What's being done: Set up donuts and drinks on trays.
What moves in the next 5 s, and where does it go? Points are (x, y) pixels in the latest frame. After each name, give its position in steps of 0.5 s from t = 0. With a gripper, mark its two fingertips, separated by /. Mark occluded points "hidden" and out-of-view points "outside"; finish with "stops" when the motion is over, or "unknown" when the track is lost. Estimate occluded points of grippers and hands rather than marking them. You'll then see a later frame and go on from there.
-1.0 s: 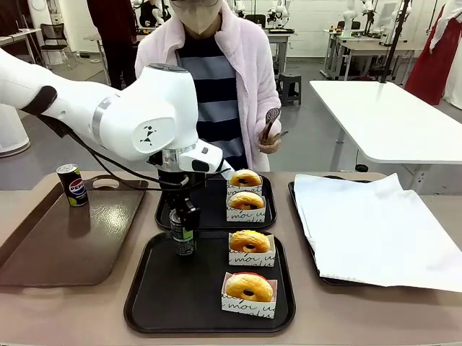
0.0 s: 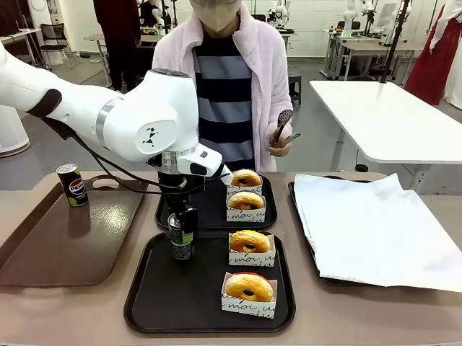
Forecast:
robot's left gripper: (186, 240)/(176, 221) (187, 239)/(174, 217) (184, 216)/(166, 193) (165, 202)/(136, 181) (154, 205)/(123, 186) (156, 204)/(126, 186) (116, 205)/(83, 194) (58, 209)/(20, 199) (68, 199)/(34, 197) outside outside

